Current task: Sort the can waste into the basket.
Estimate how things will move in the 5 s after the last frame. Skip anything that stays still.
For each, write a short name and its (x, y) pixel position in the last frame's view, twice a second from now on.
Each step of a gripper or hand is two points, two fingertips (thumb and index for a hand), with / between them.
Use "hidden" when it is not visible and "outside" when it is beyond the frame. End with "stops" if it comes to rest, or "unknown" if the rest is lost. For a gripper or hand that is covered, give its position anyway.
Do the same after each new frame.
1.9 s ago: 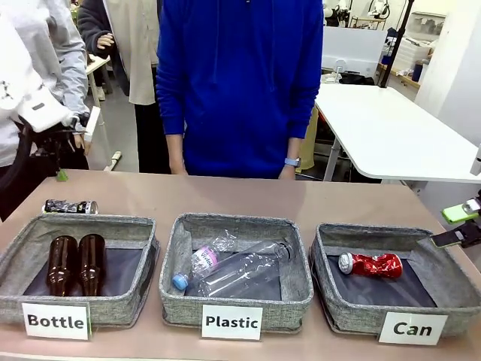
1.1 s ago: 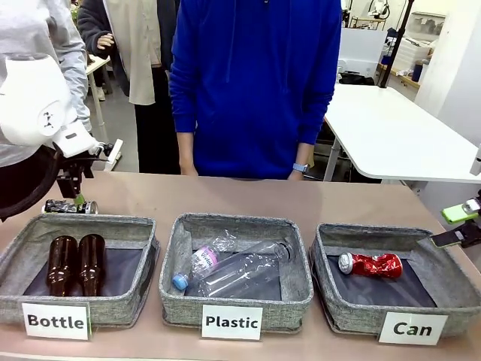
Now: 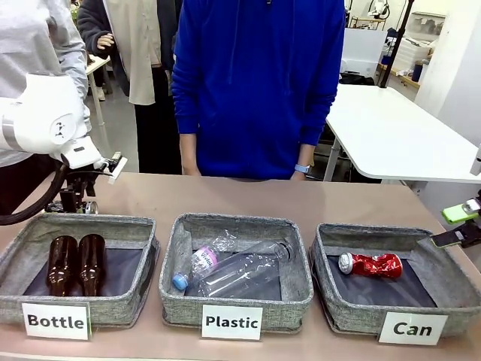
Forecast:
crushed black can: (71, 208) (71, 208) (72, 207) (71, 207) (71, 208) (71, 208) (71, 208) (71, 206) (71, 204) (69, 193) (47, 142)
robot's left gripper: (80, 217)/(94, 196) (86, 218)/(99, 199) (87, 221)/(99, 203) (84, 224)/(97, 206) (75, 217)/(88, 198) (70, 213)/(82, 194) (67, 220)/(79, 202) (70, 219)/(77, 207) (70, 218)/(76, 209) (71, 212)/(72, 209) (51, 153)/(51, 149)

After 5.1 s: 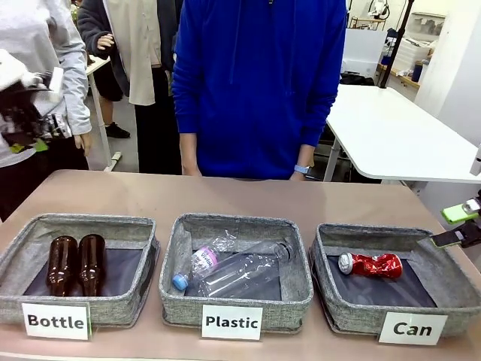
crushed black can: (42, 129) (3, 187) (8, 189) (170, 204) (333, 219) (403, 229) (395, 255) (373, 292) stops
hand of person in blue hoodie on the left: (202, 182)/(196, 193) (205, 182)/(199, 193) (210, 182)/(204, 193) (216, 183)/(210, 193) (222, 183)/(216, 194) (224, 183)/(218, 194) (219, 182)/(213, 193) (209, 182)/(203, 193) (202, 182)/(197, 192) (199, 181)/(194, 192) (196, 180)/(191, 191)
hand of person in blue hoodie, with wristwatch on the right: (289, 189)/(293, 199) (291, 188)/(295, 199) (295, 189)/(299, 199) (302, 189)/(306, 200) (309, 190)/(312, 201) (310, 190)/(314, 200) (304, 188)/(308, 199) (296, 187)/(300, 198) (294, 187)/(297, 198) (291, 187)/(295, 198) (289, 187)/(292, 197)
robot's left gripper: (45, 149)/(46, 145) outside outside (183, 225)/(190, 218) (370, 234)/(374, 227) (400, 250)/(402, 245) (391, 255)/(403, 225) (393, 246)/(402, 217) (347, 210)/(349, 183) (212, 152)/(213, 148) (85, 171)/(98, 176)
robot's right gripper: (436, 243)/(447, 217) (436, 242)/(448, 217) (436, 242)/(448, 217) outside outside outside outside outside outside (474, 242)/outside (386, 210)/(394, 175)

